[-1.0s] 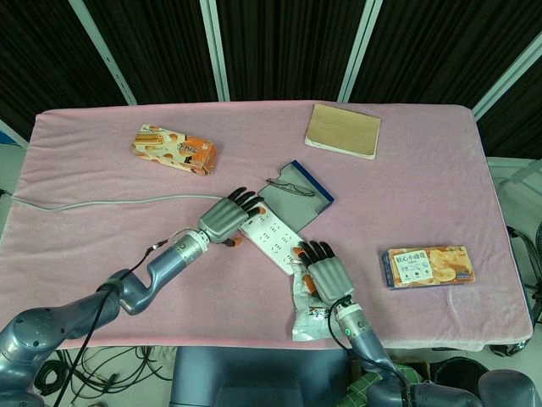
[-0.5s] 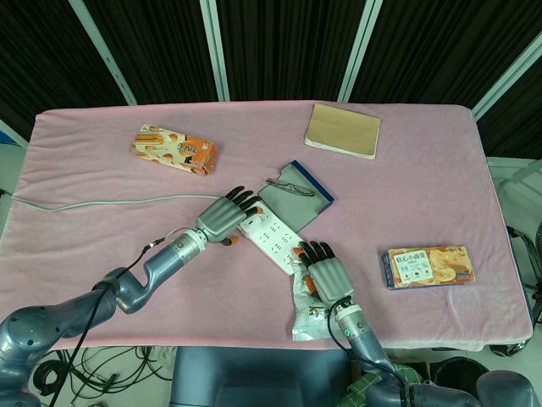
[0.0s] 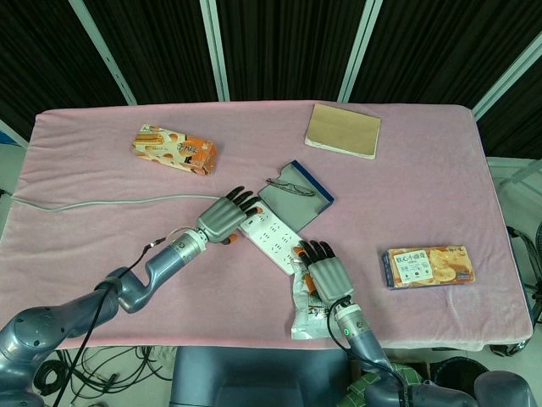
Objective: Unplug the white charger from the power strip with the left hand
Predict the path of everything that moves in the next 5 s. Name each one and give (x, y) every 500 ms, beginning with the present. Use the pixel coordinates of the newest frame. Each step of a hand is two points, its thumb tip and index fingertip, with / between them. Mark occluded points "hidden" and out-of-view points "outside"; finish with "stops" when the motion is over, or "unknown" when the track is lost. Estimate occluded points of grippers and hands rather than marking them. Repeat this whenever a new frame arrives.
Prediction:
white charger: (251, 222) (252, 223) (252, 224) (253, 225) (253, 225) (253, 225) (253, 223) (254, 221) (257, 218) (266, 211) (264, 218)
white power strip: (270, 236) (271, 236) (272, 236) (273, 236) (273, 236) (273, 236) (273, 235) (273, 234) (274, 234) (278, 226) (276, 231)
left robot hand: (236, 237)/(261, 210) (240, 237)/(265, 213) (242, 237)/(264, 215) (246, 237)/(266, 219) (246, 237)/(266, 219) (246, 237)/(265, 219) (246, 236)/(265, 218) (248, 235)/(267, 215) (250, 234)/(268, 210) (256, 222)/(274, 200) (254, 230)/(270, 205)

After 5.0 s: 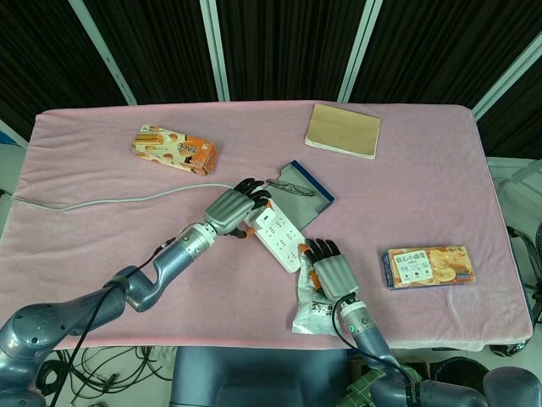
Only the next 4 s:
white charger: (264, 218) (268, 218) (270, 215) (252, 217) (209, 226) (196, 237) (198, 249) stops
left robot hand: (254, 230)/(270, 205) (255, 231)/(271, 204) (260, 228)/(273, 200) (243, 229)/(255, 203) (201, 239)/(212, 213) (186, 247)/(201, 224) (185, 255)/(213, 220) (144, 244)/(165, 194) (84, 267)/(87, 210)
right robot hand: (312, 271)/(300, 246) (312, 272)/(299, 246) (308, 275)/(296, 249) (312, 273)/(301, 244) (319, 270)/(311, 233) (335, 248)/(330, 207) (350, 238)/(347, 194) (405, 223)/(410, 177) (462, 250)/(476, 203)

